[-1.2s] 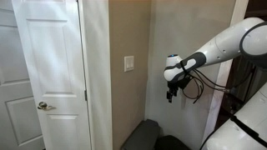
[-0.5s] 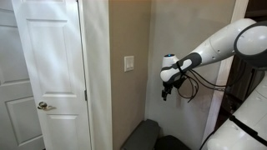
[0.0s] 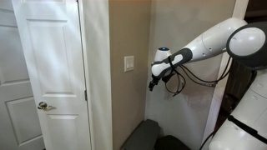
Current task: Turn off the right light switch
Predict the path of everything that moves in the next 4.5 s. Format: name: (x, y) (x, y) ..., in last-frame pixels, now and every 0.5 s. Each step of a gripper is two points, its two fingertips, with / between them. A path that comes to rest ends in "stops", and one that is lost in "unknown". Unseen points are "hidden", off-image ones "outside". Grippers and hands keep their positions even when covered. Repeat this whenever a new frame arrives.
black robot gripper: (151, 91)/(151, 90) (143, 82)/(144, 81) (138, 75)/(139, 75) (136, 73)/(137, 72) (134, 70)/(135, 70) (133, 68)/(134, 68) (139, 74)/(140, 74) (144, 81)/(144, 80) (144, 85)/(146, 85) (144, 85)/(145, 85)

